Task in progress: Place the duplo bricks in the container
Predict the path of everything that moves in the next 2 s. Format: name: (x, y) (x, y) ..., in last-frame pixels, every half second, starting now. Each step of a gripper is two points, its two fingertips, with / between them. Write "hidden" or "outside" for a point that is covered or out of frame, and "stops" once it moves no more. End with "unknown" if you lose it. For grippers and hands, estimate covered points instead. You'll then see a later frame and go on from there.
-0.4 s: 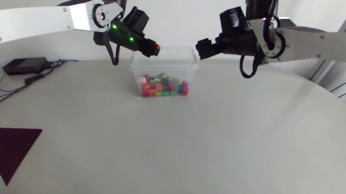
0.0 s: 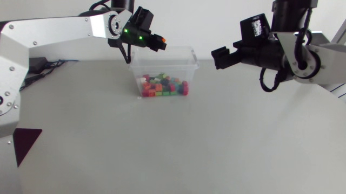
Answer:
orange duplo brick: (163, 40) (157, 87) stops
robot's left gripper: (158, 44)/(164, 47) (145, 48)/(161, 54) (100, 29)/(124, 39) (63, 38)/(94, 50) (41, 56)/(76, 69)
robot's right gripper: (209, 56)/(232, 48) (223, 50)/(248, 41) (246, 51)/(277, 41) (273, 55)/(311, 45) (289, 72)/(331, 62)

